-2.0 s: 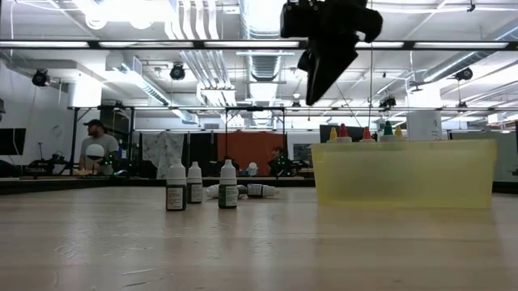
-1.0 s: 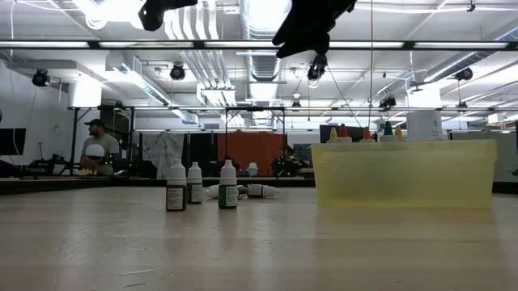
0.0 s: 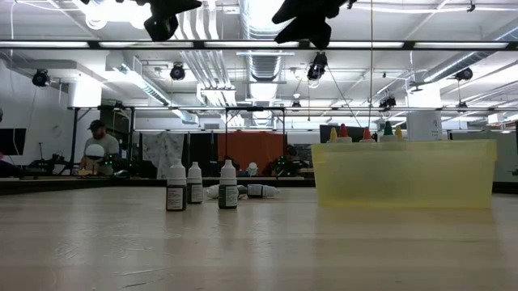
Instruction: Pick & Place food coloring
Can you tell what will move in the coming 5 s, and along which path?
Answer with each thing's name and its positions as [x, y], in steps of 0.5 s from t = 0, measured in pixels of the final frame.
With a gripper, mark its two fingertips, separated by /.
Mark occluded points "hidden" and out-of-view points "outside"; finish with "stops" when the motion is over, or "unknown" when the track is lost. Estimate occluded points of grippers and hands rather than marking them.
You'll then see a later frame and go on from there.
robot's left gripper: [201, 3]/outside [190, 13]/outside [187, 34]/[180, 15] [188, 77]/[183, 63] [184, 129]/[175, 121] [180, 161]/[170, 158] [179, 170]/[169, 170] [184, 173]/[175, 173] [180, 183]/[171, 184] [175, 184]/[171, 184] [187, 150]/[185, 149]
robot's right gripper: [274, 24]/[277, 40] [294, 27]/[295, 44] [297, 29]/[296, 44] [304, 35]/[303, 49] [320, 36]/[317, 50] [334, 13]/[331, 28] [343, 14]/[340, 30] stops

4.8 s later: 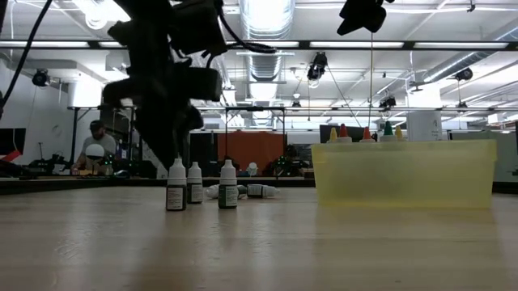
small red food coloring bottle: hidden [233, 91] [284, 76] [318, 93] [334, 115] [333, 145] [339, 156] [342, 167] [339, 179] stops
robot's left gripper: [176, 174]/[173, 173] [232, 94]/[231, 91] [283, 73]/[283, 70] [333, 81]/[334, 78] [338, 105]/[339, 103] [329, 142]/[330, 140] [334, 147]/[335, 146] [342, 152]/[343, 151] [337, 167]/[338, 166] stops
robot's right gripper: [342, 19]/[340, 33] [353, 3]/[350, 18] outside/[377, 7] [388, 8]/[388, 18] [388, 10]/[389, 19] stops

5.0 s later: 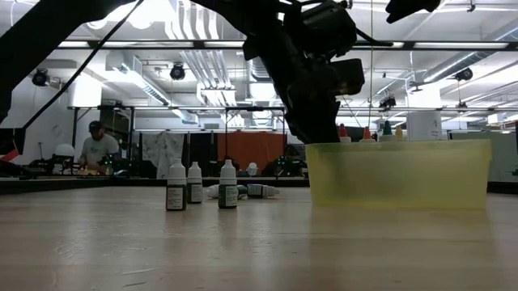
robot's left gripper: [338, 166]/[339, 165] [337, 167]/[339, 164] [333, 142]/[335, 139] [316, 87]/[318, 80] [291, 80]/[292, 72] [248, 72]/[247, 63] [173, 98]/[169, 88] [128, 137]/[116, 127] [151, 150]/[142, 143] [156, 158]/[146, 153] [168, 184]/[158, 181]
robot's right gripper: [388, 13]/[388, 22] [388, 13]/[388, 22] [388, 13]/[388, 22] [389, 12]/[389, 21] [391, 11]/[391, 20] [391, 11]/[391, 20] [387, 12]/[387, 21] [383, 14]/[383, 23] [379, 15]/[381, 25] [378, 17]/[380, 26] [377, 20]/[379, 29]

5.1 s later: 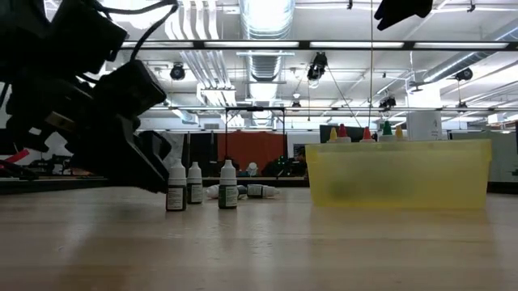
dark food coloring bottle with white cap: [176, 186] [178, 186] [191, 160] [208, 128] hidden hidden hidden hidden hidden hidden hidden
robot's left gripper: [171, 192]/[161, 189] [187, 203]/[178, 202] [183, 206]/[178, 206] [208, 159]/[204, 157] [234, 75]/[232, 71] [264, 13]/[264, 8] outside outside outside outside outside
robot's right gripper: [376, 20]/[379, 29] [377, 20]/[379, 29] [377, 20]/[379, 29] [376, 18]/[378, 27] outside outside outside outside outside outside outside

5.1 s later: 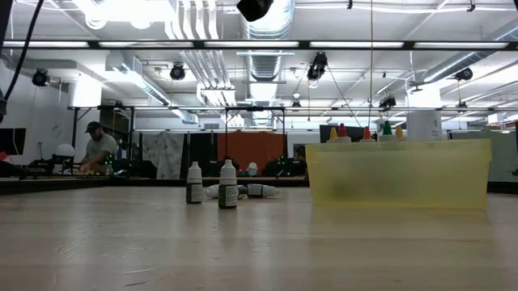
dark food coloring bottle with white cap: hidden hidden hidden hidden hidden hidden [349, 1] [372, 11] [388, 54] [398, 105] [405, 127]
robot's left gripper: outside outside outside outside outside outside [263, 2]/outside [262, 16]/outside [264, 29]/[259, 9] [263, 37]/[260, 19] [263, 39]/[261, 21]
robot's right gripper: outside outside outside outside outside outside outside outside/[365, 4] [382, 44]/[380, 49] [394, 103]/[393, 105] [401, 125]/[401, 126]

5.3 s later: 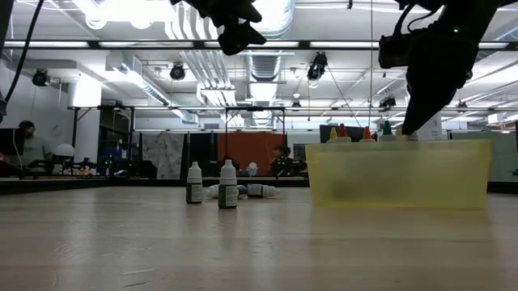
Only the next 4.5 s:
dark food coloring bottle with white cap: [410, 141] [407, 160] [411, 168] [404, 175] [398, 179] stops
robot's left gripper: [263, 40]/[261, 22] [263, 40]/[261, 22] [265, 39]/[262, 21] [266, 37]/[264, 20] [266, 37]/[264, 20] [266, 37]/[264, 20] [252, 45]/[250, 26] [238, 20]/[238, 19] [219, 18]/[219, 18] [180, 32]/[180, 32]
robot's right gripper: [404, 134]/[405, 134] [399, 150]/[400, 150] [404, 158]/[404, 158] [398, 176]/[399, 175] [397, 176]/[399, 175] [394, 163]/[396, 163] [378, 120]/[378, 126] [362, 112]/[364, 119] [351, 103]/[353, 111] [348, 100]/[351, 109]

